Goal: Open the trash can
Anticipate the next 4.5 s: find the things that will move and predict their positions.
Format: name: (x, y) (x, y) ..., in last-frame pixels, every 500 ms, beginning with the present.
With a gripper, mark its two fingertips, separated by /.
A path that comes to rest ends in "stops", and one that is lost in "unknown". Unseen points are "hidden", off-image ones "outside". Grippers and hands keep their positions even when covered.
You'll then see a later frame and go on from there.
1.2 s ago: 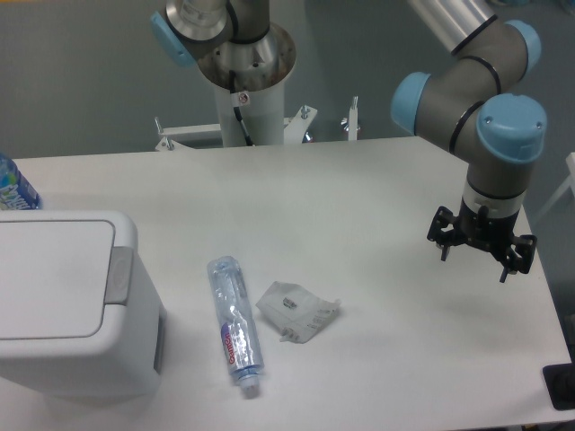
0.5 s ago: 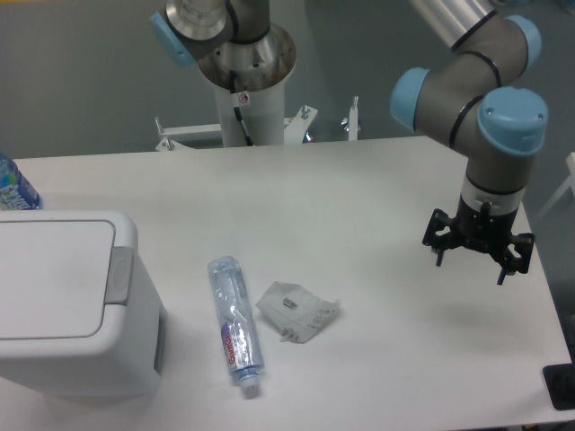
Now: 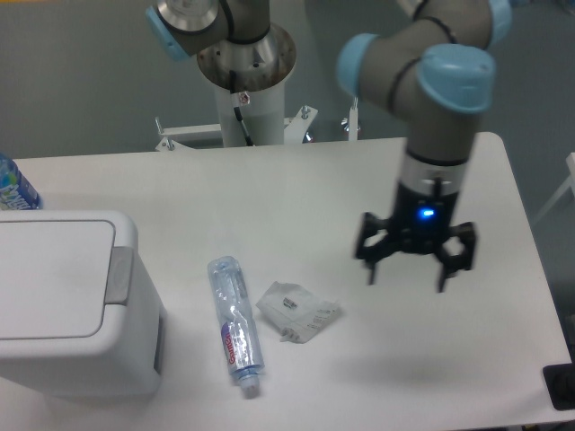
gripper: (441, 284)/(378, 278) (308, 302)/(237, 294) (219, 295)/(147, 278) (197, 297)/(128, 279) (193, 299)/(126, 281) (193, 299)/(126, 281) (194, 300)/(126, 282) (198, 300)/(129, 283) (256, 298)/(185, 285) (392, 297)/(328, 294)

